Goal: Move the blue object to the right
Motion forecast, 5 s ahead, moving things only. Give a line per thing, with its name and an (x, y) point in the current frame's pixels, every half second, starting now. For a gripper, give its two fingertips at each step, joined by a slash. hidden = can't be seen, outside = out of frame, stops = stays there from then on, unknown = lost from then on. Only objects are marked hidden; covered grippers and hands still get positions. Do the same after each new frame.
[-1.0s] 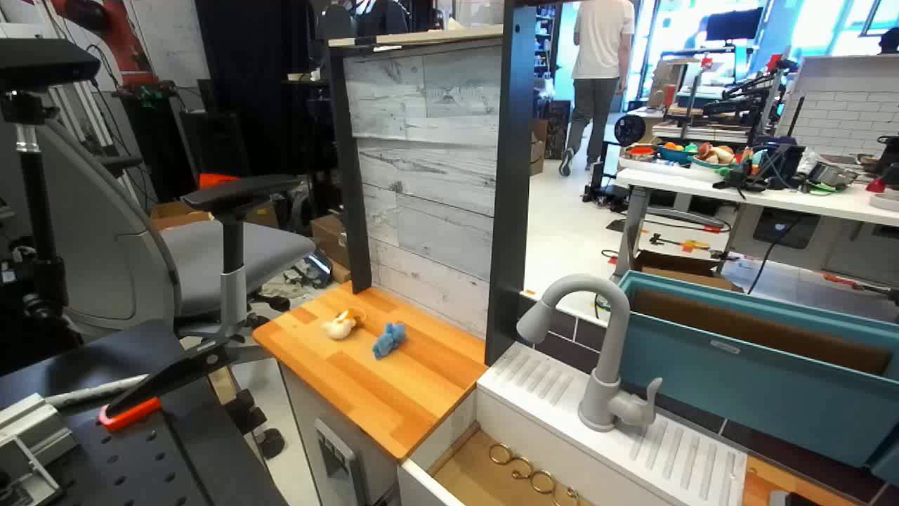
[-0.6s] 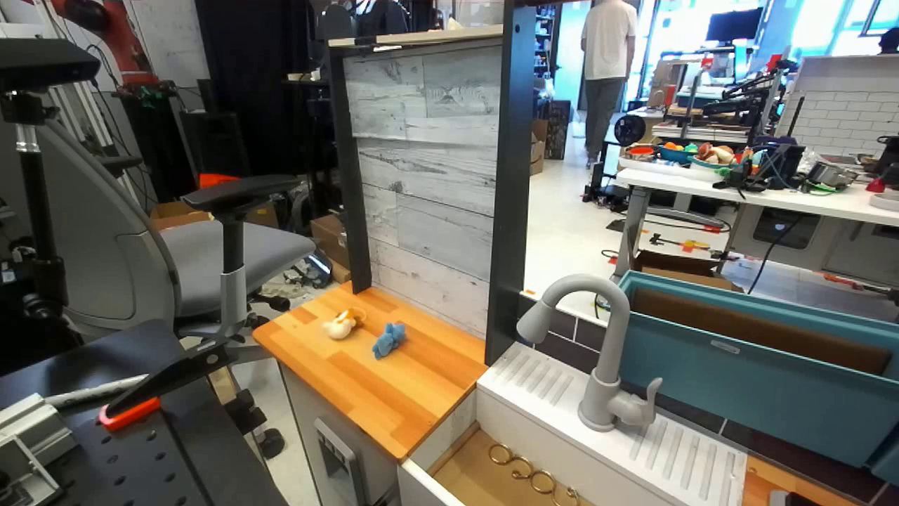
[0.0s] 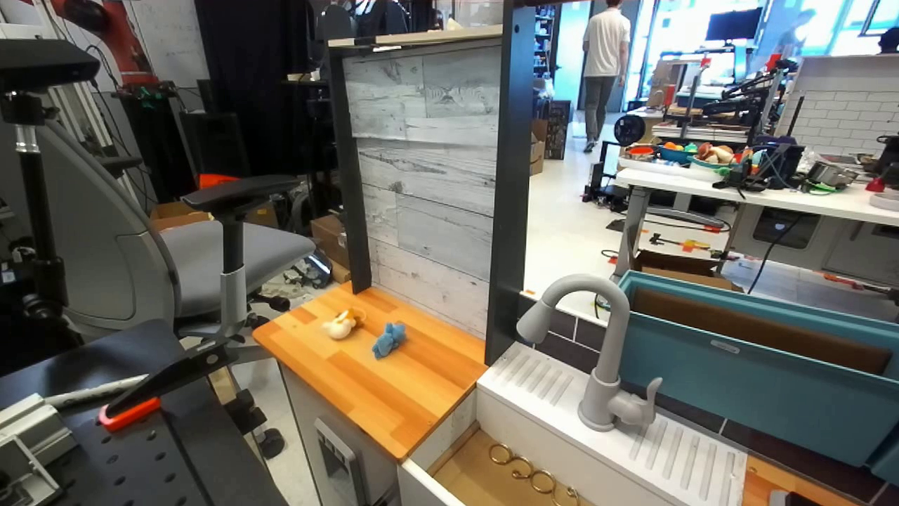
gripper: outside (413, 47)/(279, 36) (394, 228)/(314, 215) (401, 308)/(337, 294) (407, 322)/(351, 310) (394, 340)/(342, 329) (405, 350)/(357, 340) (408, 365)/(361, 353) (414, 359)/(368, 350) (404, 357)/(383, 353) (388, 369)/(386, 369)

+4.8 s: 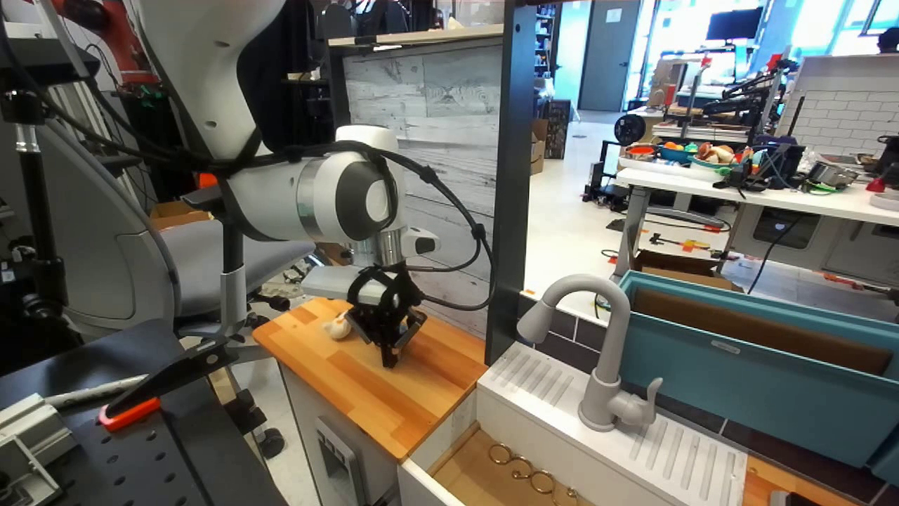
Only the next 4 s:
blue plush toy: (389, 343) (377, 349) (371, 370) (381, 412) (386, 378) (406, 382) (419, 387) stops
gripper: (394, 363)/(390, 363) (380, 372)/(378, 372) (369, 391)/(367, 391) (377, 441)/(375, 441) (385, 403)/(383, 403) (407, 391)/(405, 391) (423, 416)/(420, 415) (432, 399)/(398, 397) (399, 345)/(338, 341)

